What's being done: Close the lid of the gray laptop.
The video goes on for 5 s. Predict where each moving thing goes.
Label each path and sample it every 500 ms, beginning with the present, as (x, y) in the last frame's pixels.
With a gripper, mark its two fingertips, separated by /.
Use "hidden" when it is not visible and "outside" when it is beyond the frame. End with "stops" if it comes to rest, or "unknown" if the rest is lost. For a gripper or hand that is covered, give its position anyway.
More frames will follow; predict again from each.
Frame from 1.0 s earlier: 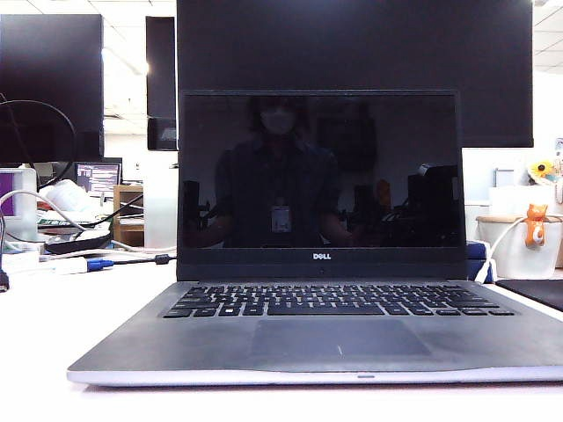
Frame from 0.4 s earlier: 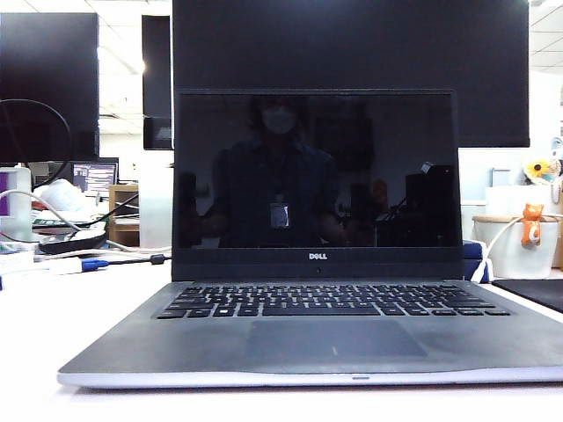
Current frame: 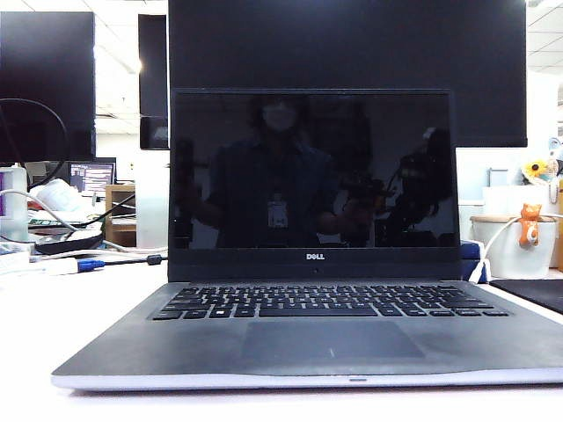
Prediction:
gray Dell laptop: (314, 249) (316, 248) (316, 248) (316, 248) (315, 248) (315, 248) (320, 240) (324, 230) (325, 229) (328, 239) (327, 265)
robot's left gripper: outside outside outside (148, 11)/(148, 11) (195, 57)/(195, 57) (197, 88)/(197, 88) (202, 118)/(202, 118) (236, 105)/(236, 105) (281, 100)/(281, 100) (276, 157)/(276, 157) (255, 186)/(255, 186)
robot's right gripper: outside outside outside outside outside outside outside outside outside (487, 3)/(487, 3) (484, 10)/(484, 10)

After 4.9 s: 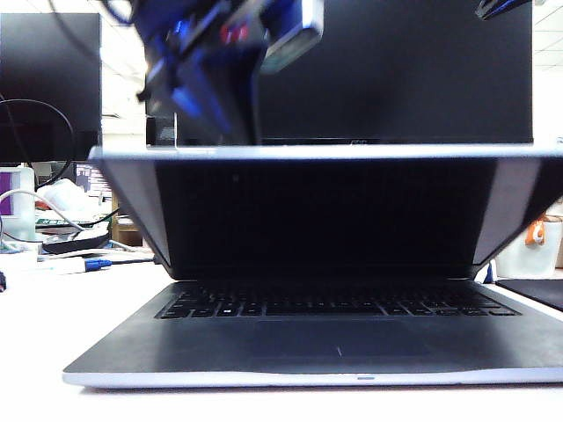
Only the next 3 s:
gray Dell laptop: (327, 261) (324, 295) (324, 308) (324, 334) stops
robot's left gripper: (256, 179)/(256, 179) (241, 225)/(241, 225) (224, 244)/(224, 244) (180, 269)/(180, 269) outside outside outside
robot's right gripper: (484, 11)/(484, 11) (502, 14)/(502, 14) outside outside outside outside outside

